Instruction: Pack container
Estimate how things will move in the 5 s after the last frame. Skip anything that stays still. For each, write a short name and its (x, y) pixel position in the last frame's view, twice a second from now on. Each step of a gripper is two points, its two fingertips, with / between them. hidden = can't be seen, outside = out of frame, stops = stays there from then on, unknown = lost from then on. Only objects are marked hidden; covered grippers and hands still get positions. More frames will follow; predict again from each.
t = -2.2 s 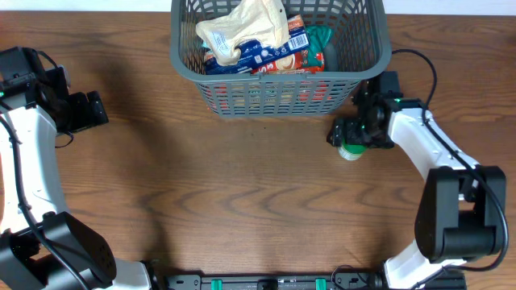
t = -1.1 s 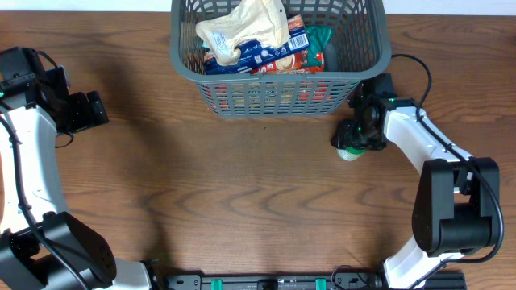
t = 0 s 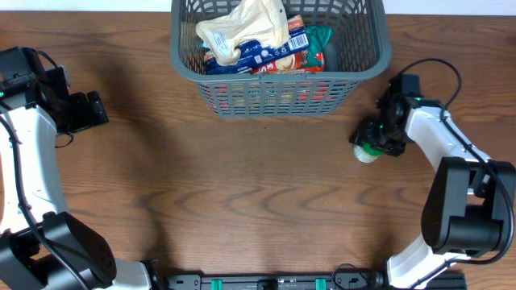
small jar with green lid: (368, 151) (412, 122) hidden hidden hidden (339, 60) (339, 60) (347, 59) stops
grey plastic basket of groceries: (281, 55) (281, 55) (281, 55) (281, 55) (281, 55) (283, 55) (284, 56) (292, 57) stops
robot's left gripper: (58, 127)/(101, 114) (58, 127)/(101, 114) (65, 125)/(107, 113) (67, 125)/(110, 114) (67, 124)/(110, 113) (67, 124)/(110, 113) (67, 124)/(110, 113) (62, 118)/(106, 107) (72, 102)/(126, 100) (93, 137)/(148, 142) (116, 167)/(167, 176)
robot's right gripper: (358, 142)/(379, 148) (405, 104)/(429, 114) (412, 18)/(448, 15) outside (324, 35)/(347, 28) (322, 55)/(343, 49) (318, 61)/(342, 56) (318, 34)/(356, 25) (424, 7)/(483, 11) (413, 67)/(471, 74) (370, 148)/(422, 151)

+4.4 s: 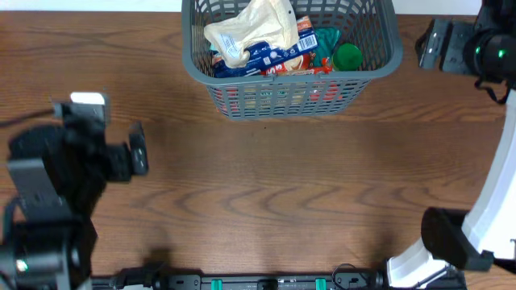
robot's left gripper: (84, 127)/(141, 131) (114, 164)/(166, 173) (117, 169)/(167, 178) (117, 169)/(167, 178) (117, 169)/(167, 179) (118, 169)/(167, 179) (117, 169)/(167, 179) (117, 169)/(168, 179) (122, 187)/(171, 194) (139, 163)/(184, 172) (131, 162)/(176, 165)
robot's right gripper: (423, 51)/(481, 59) (375, 134)/(429, 138) (364, 187)/(411, 190) (363, 189)/(409, 193) (380, 189)/(428, 194) (369, 159)/(412, 162) (361, 161)/(406, 160) stops

